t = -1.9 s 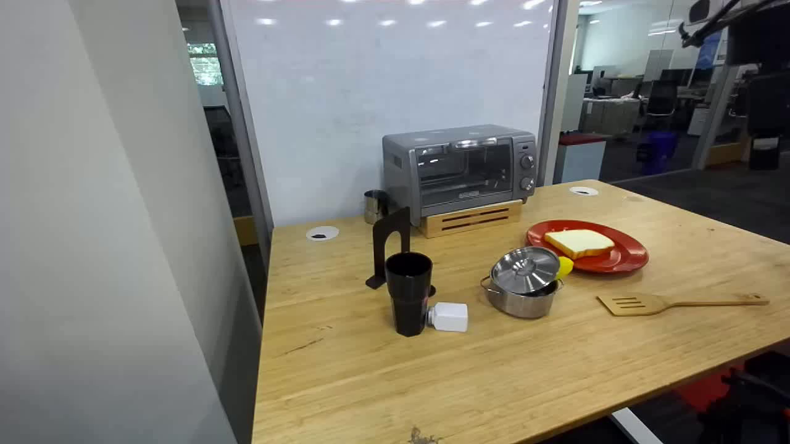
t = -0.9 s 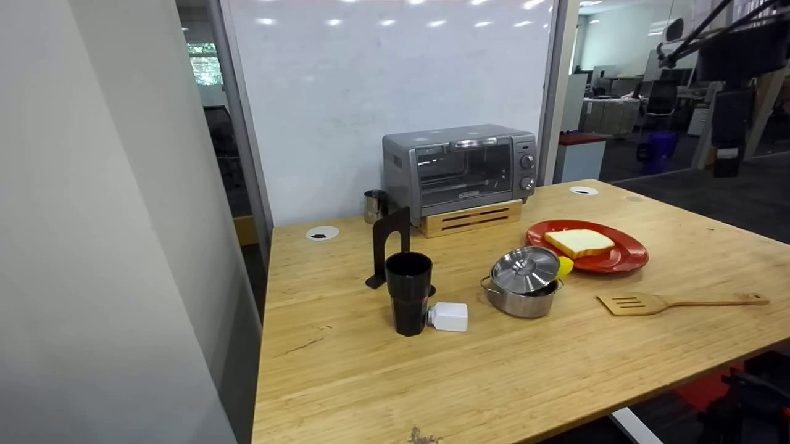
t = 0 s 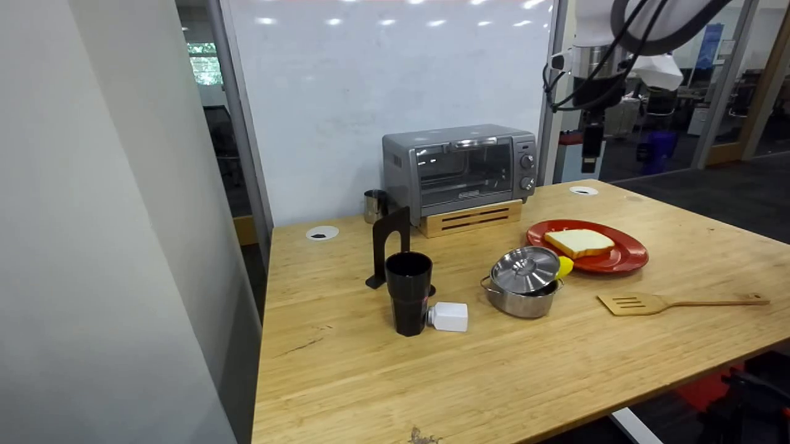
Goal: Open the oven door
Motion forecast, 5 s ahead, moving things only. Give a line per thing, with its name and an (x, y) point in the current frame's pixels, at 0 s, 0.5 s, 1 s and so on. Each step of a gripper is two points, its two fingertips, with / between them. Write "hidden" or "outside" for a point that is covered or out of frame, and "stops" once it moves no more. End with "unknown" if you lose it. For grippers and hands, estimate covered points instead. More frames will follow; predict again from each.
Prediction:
gripper: (587, 148)/(588, 170) (540, 121)/(549, 142) (538, 119)/(548, 141) (513, 117)/(521, 141) (485, 125)/(497, 150) (472, 128)/(487, 152) (469, 133)/(483, 156) (471, 142)/(486, 163) (474, 146)/(490, 164) (477, 149)/(494, 165) (484, 153)/(502, 169)

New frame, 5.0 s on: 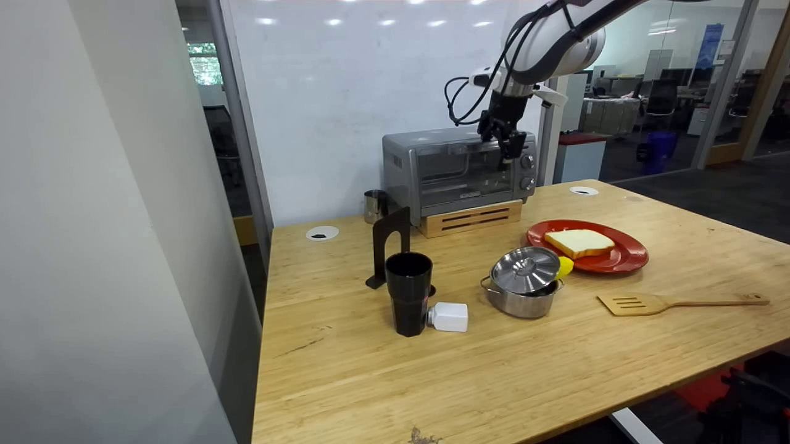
gripper: (484, 153)/(502, 169) (484, 162)/(493, 169) (477, 162)/(489, 172) (477, 164)/(490, 173) (473, 160)/(486, 171) (468, 145)/(481, 159) (478, 147)/(491, 162) (484, 153)/(496, 168) (486, 162)/(499, 176) (487, 168)/(501, 181) (489, 172)/(504, 185)

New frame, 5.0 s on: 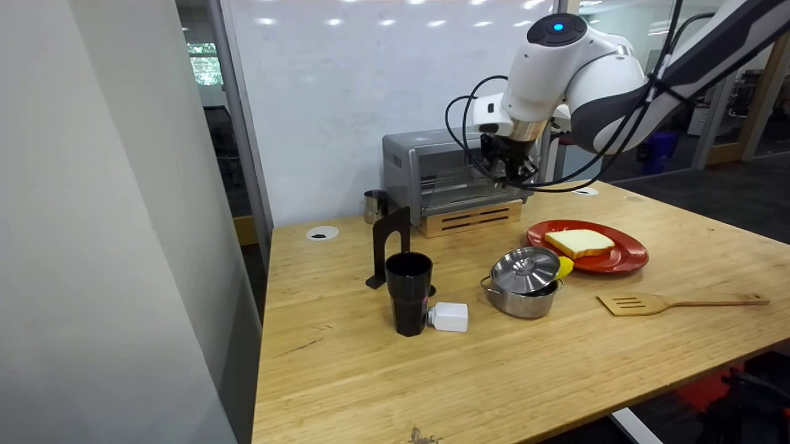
glass oven door: (476, 186) (478, 189) (479, 191) (480, 194) (482, 199) (485, 206) (486, 212) (486, 216) (487, 221) stops
gripper: (489, 172)/(504, 185) (490, 184)/(505, 194) (486, 185)/(502, 196) (484, 188)/(502, 200) (487, 196)/(506, 208) (490, 206)/(510, 217) (493, 215)/(513, 226) (493, 218)/(520, 232) (495, 226)/(529, 242) stops

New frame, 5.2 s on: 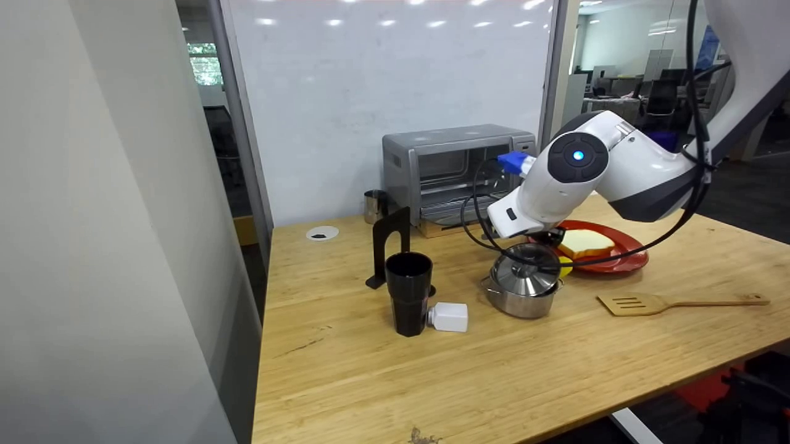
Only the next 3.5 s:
gripper: (496, 232)/(533, 244) (496, 228)/(535, 240) (493, 223)/(533, 234) (494, 224)/(528, 234) (492, 224)/(528, 235) (492, 218)/(526, 234) (514, 250)/(556, 272) (532, 170)/(570, 202)

